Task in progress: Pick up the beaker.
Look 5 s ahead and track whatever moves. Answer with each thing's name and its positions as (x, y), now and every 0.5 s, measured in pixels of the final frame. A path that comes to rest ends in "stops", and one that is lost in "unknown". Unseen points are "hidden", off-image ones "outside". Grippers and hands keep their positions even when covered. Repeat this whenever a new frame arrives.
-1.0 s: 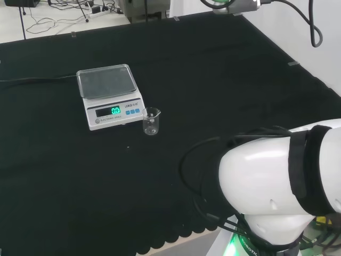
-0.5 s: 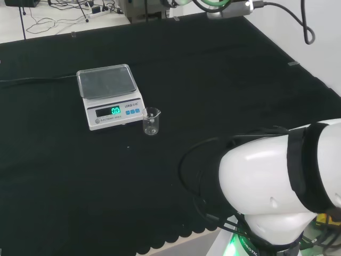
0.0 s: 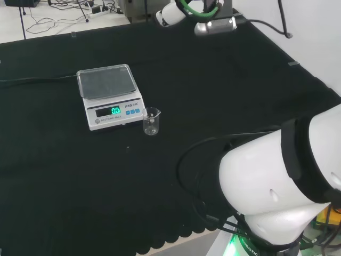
robot's hand: (163, 6) (155, 25) (147, 54) (142, 74) (139, 88) (135, 98) (134, 96) (134, 98) (135, 106) (138, 112) (139, 116)

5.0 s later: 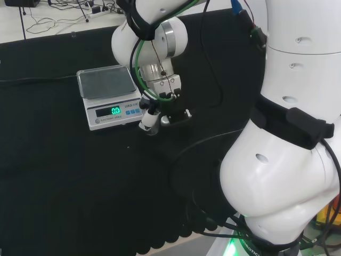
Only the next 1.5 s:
small clear glass beaker: (151, 121) (152, 123) (150, 118) (149, 109)
robot's hand: (139, 116) (146, 123) (144, 119) (143, 111)

